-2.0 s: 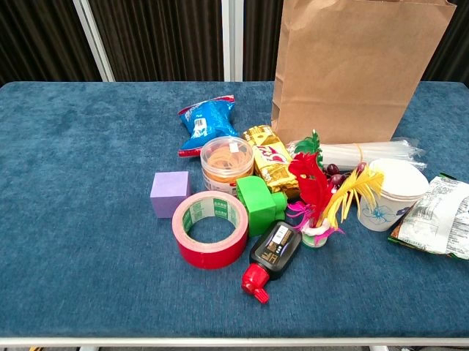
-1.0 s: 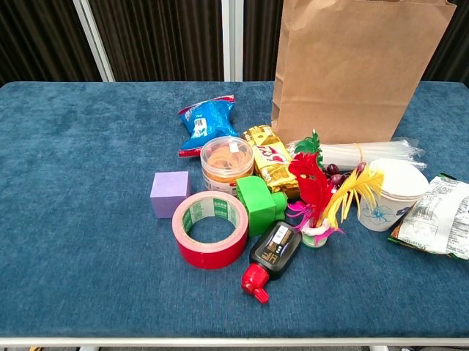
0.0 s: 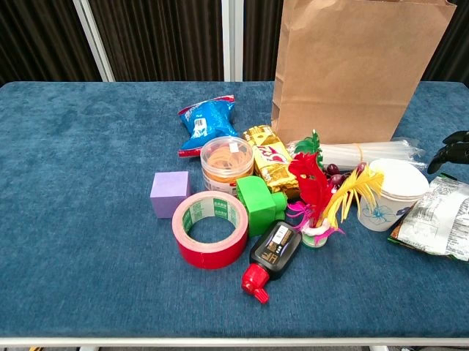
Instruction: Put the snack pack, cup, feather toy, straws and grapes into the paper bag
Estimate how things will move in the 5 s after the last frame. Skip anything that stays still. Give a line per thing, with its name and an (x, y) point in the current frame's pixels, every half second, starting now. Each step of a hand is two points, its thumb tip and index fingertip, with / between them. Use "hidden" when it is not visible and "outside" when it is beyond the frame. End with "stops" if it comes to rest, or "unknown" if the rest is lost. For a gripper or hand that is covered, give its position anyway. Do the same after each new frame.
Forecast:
white and green snack pack: (438, 219) (435, 225) (441, 205) hidden hidden hidden hidden (413, 1) (392, 1) hidden hidden
white paper cup stack: (391, 194) (391, 194) (391, 182) (395, 185) (399, 189) stops
right robot hand: (468, 234)/(429, 173) (466, 233)/(418, 183) (468, 208)/(451, 167) outside outside outside outside outside outside outside outside

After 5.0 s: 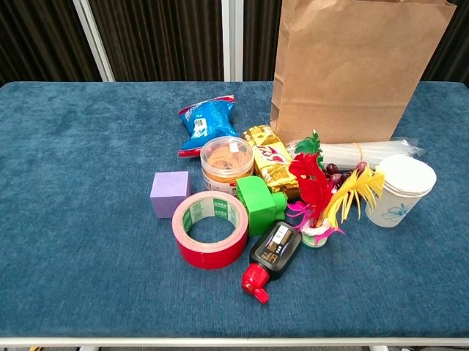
white paper cup stack: (399, 189) (399, 189) (399, 189) (399, 189) (399, 189) (403, 186) (408, 125) hidden hidden hidden (385, 1)
right robot hand: outside outside (444, 201)/(399, 119) (415, 201)/(375, 126) (404, 207)/(373, 155) (401, 201)/(379, 164) (405, 136)/(386, 97) outside outside outside outside

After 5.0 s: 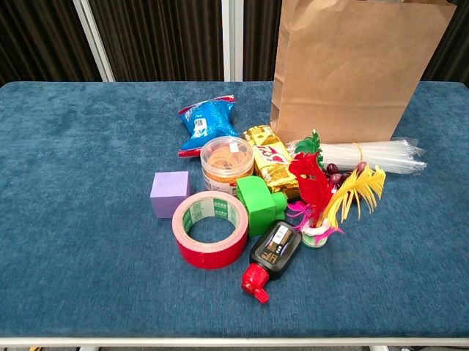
colorful feather toy: (326, 192) (326, 192) (326, 192) (326, 192) (326, 192) (326, 192) (326, 192) (324, 193) (327, 192) (324, 188) (311, 175)
right robot hand: outside outside outside (405, 108)/(344, 8) (401, 199)/(344, 108) (375, 230)/(323, 136) (347, 244)/(299, 155) (324, 243)/(286, 174) (315, 220)/(301, 189) (308, 207)/(304, 186) (306, 194)/(307, 174)

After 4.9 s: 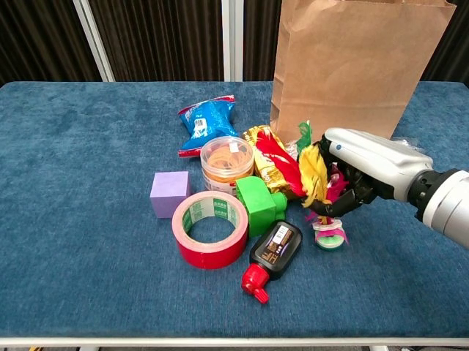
colorful feather toy: (311, 184) (311, 137) (333, 25) hidden hidden hidden (364, 1) (356, 2) (352, 2) stops
right robot hand: (305, 203)/(306, 183) (309, 160)/(311, 137) outside outside outside outside outside outside outside outside (386, 128)/(346, 70)

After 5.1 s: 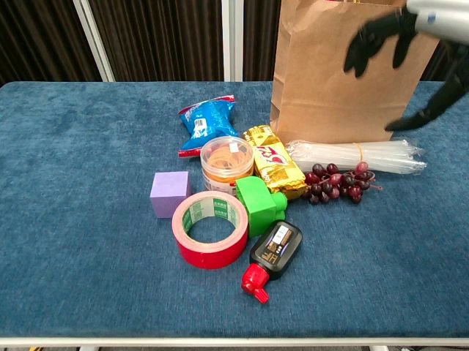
bundle of wrapped straws: (355, 156) (355, 156) (355, 156) (355, 156) (355, 156) (355, 156) (355, 156) (356, 157) (358, 155) (359, 126) (367, 59)
right robot hand: (386, 128)/(346, 70) (395, 195)/(364, 155) (376, 204)/(349, 167) (373, 177)/(351, 138) (396, 173)/(375, 132) (404, 176)/(384, 138) (394, 177)/(372, 136) (388, 178)/(369, 140) (382, 169)/(372, 142) (390, 134)/(384, 106) (407, 67)/(406, 33)

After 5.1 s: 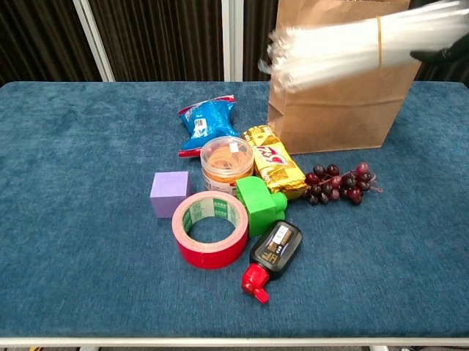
bundle of wrapped straws: (369, 45) (253, 1) hidden hidden hidden hidden (391, 1) (388, 1) (385, 1) (388, 1) (418, 2)
robot's right hand: (422, 35) outside outside outside outside outside outside outside outside outside outside

